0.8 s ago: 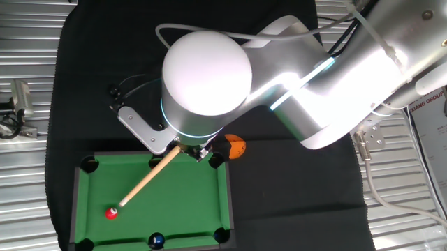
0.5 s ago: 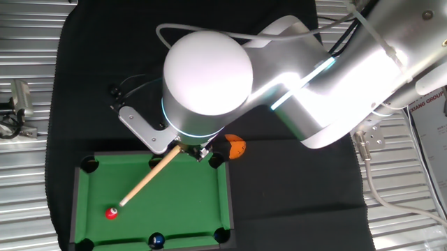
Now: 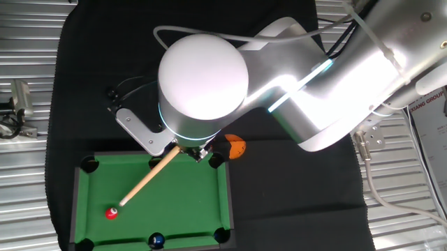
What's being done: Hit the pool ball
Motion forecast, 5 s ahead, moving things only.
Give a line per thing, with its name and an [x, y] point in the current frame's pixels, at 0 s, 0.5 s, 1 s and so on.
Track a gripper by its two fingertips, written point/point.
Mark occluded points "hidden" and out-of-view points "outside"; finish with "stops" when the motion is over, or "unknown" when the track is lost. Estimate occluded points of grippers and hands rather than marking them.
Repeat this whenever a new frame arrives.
red pool ball: [111, 213] [111, 213] [110, 215] [103, 219] [97, 223] [92, 229] [91, 236] hidden hidden hidden hidden
wooden cue stick: [163, 164] [163, 165] [159, 169] [153, 174] [147, 179] [141, 184] [138, 190] [135, 194] [137, 195] [144, 192] [152, 187]
gripper: [184, 146]/[180, 142] [184, 147]/[180, 143] [181, 151]/[177, 147] [175, 155]/[171, 151] [173, 160]/[169, 156] [168, 163]/[164, 159] [166, 168]/[162, 164] [164, 172]/[160, 168] [163, 174]/[159, 169] [174, 169]/[170, 165] [181, 165]/[178, 161]

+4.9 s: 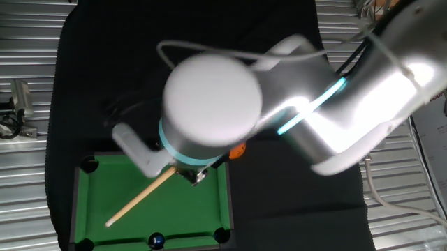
wooden cue stick: [152, 188] [154, 185] [155, 184] [154, 185] [154, 186] [154, 186] [154, 187] [155, 187] [156, 188] [160, 191] [163, 195]

